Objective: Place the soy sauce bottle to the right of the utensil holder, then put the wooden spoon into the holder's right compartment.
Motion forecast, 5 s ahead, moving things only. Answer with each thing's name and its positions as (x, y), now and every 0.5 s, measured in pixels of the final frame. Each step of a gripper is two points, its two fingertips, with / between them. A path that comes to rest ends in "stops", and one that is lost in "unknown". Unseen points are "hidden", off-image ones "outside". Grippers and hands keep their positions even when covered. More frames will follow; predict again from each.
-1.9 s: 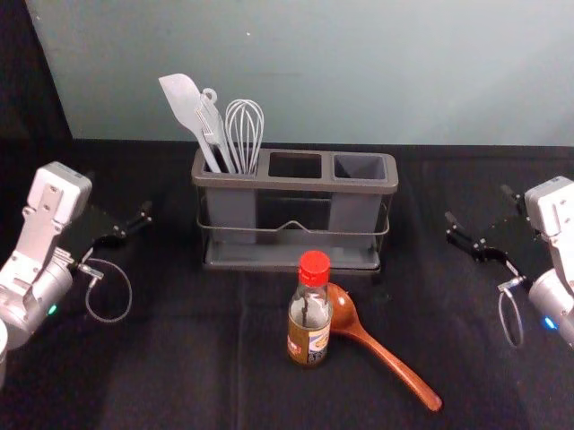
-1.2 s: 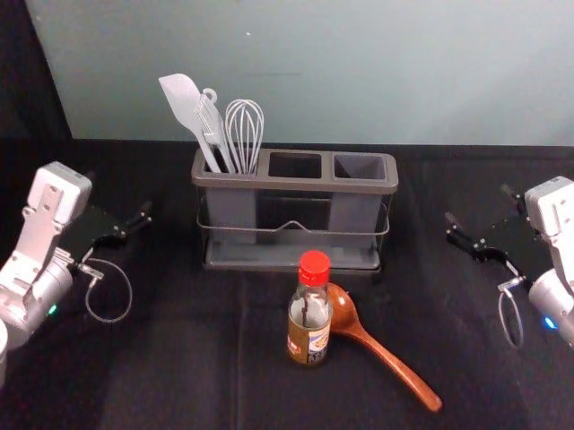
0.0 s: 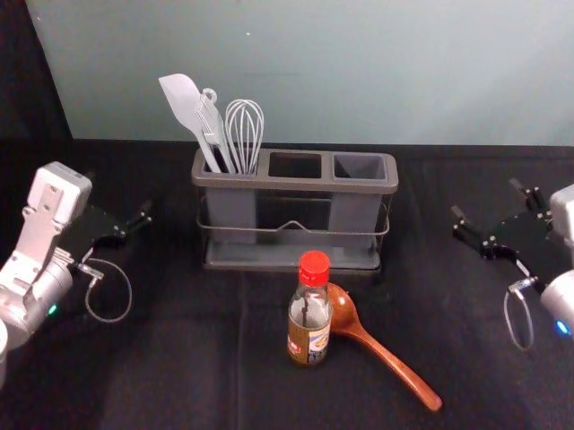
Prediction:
soy sauce bottle with red cap: (309, 313) (309, 313) (309, 313) (309, 313) (309, 313) (309, 313) (309, 313) (311, 310) (357, 288) (413, 262) (470, 236)
robot's right gripper: (456, 213)/(510, 186) (481, 215)/(537, 186) (452, 256)/(493, 213) (372, 308)/(401, 251) (318, 308)/(346, 254) (290, 292)/(319, 240) (291, 291)/(318, 241) (297, 279)/(312, 251) (302, 270)/(314, 249) (358, 234)/(371, 212) (474, 196)/(491, 179)

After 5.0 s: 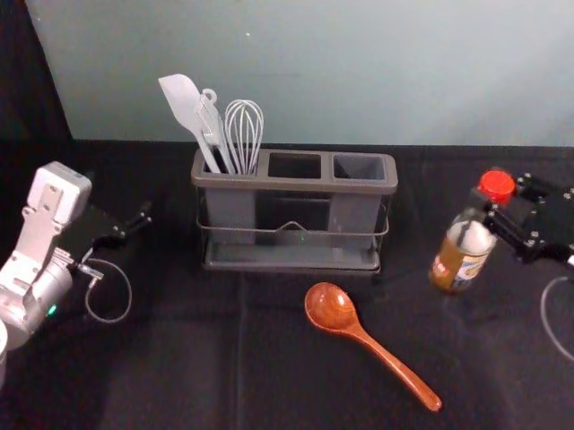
soy sauce bottle with red cap: (470, 236) (459, 220) (443, 208) (429, 204) (429, 205) (428, 206) stops
robot's right gripper: (474, 196)/(491, 179) (470, 175)/(487, 161) (435, 170)/(452, 157) (422, 167)/(438, 154) (423, 168)/(439, 156) (423, 169)/(439, 158) (421, 170)/(438, 159) (420, 172)/(436, 161) (412, 177)/(441, 158) (407, 181)/(448, 154) (431, 159)/(477, 130)

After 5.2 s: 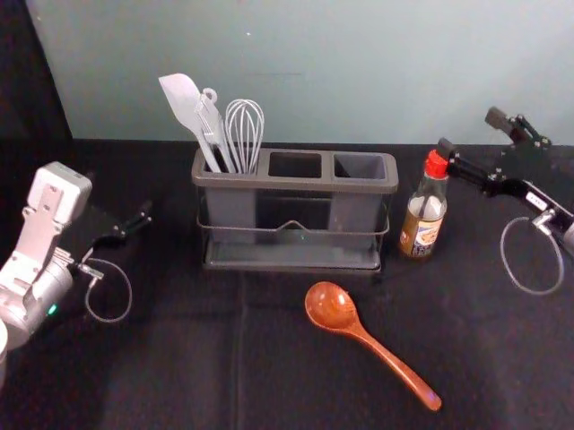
wooden spoon: (365, 339) (365, 339) (365, 339) (365, 339) (365, 339) (365, 339) (365, 339) (366, 339) (371, 279) (377, 219) (382, 159)
robot's right gripper: (440, 148)/(487, 118) (397, 182)/(436, 137) (306, 290)/(340, 242) (306, 331)/(339, 288) (313, 331)/(345, 289) (309, 330)/(341, 287) (310, 330)/(341, 287) (311, 328)/(339, 289) (312, 324)/(339, 288) (304, 248)/(336, 206) (338, 127)/(381, 85)

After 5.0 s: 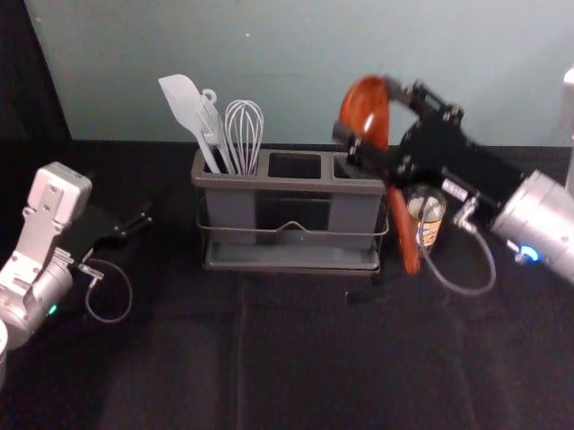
wooden spoon: (382, 159) (364, 105) (349, 63) (345, 77) (347, 99) (351, 125) (354, 144) (357, 159) (354, 163) (348, 164) (344, 163)
robot's right gripper: (338, 127)/(381, 85) (327, 42)/(376, 5) (307, 30)/outside (302, 40)/(348, 8) (307, 63)/(351, 31) (322, 94)/(365, 61) (334, 125)/(375, 92) (336, 135)/(375, 103) (334, 137)/(373, 106) (331, 141)/(378, 104) (332, 136)/(379, 98)

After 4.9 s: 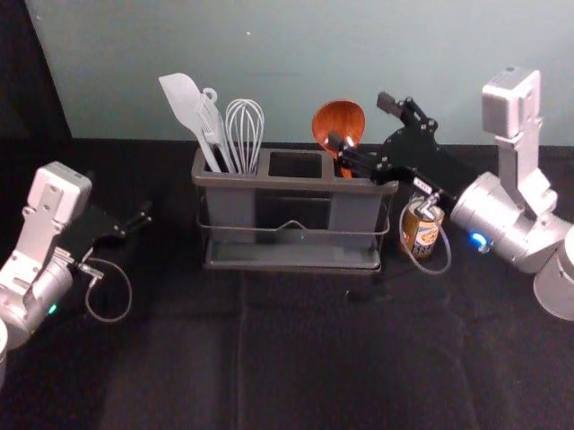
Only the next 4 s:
robot's right gripper: (331, 140)/(378, 102) (355, 117)/(408, 76) (443, 129)/(504, 95) (477, 195)/(537, 168) (459, 235)/(515, 213) (443, 229)/(496, 209) stops

